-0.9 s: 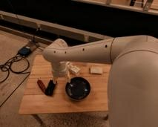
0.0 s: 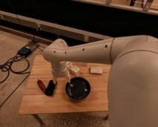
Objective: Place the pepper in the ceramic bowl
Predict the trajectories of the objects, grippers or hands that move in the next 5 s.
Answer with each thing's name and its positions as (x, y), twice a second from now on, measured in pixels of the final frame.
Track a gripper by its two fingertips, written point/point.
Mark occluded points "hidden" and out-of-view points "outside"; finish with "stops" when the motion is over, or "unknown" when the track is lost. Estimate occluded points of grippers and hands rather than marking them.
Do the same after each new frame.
dark red pepper: (41, 86) (41, 86) (41, 86) (41, 86) (41, 86) (41, 86) (41, 86) (41, 86) (42, 86) (45, 82) (54, 76)
robot's right gripper: (55, 84)/(70, 82) (55, 84)/(70, 82) (55, 84)/(70, 82) (53, 85)/(68, 82) (44, 89)/(58, 82) (37, 91)/(49, 83) (34, 92)/(46, 83) (35, 91)/(46, 83) (38, 89)/(44, 84) (41, 82)/(42, 82) (52, 75)/(53, 74)

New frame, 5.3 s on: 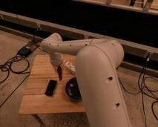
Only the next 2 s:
dark red pepper: (60, 72) (68, 76) (76, 80) stops
robot's right gripper: (60, 72)/(61, 72) (72, 74)/(73, 73) (77, 79)/(78, 79) (75, 81)/(83, 79) (71, 81)/(84, 79)

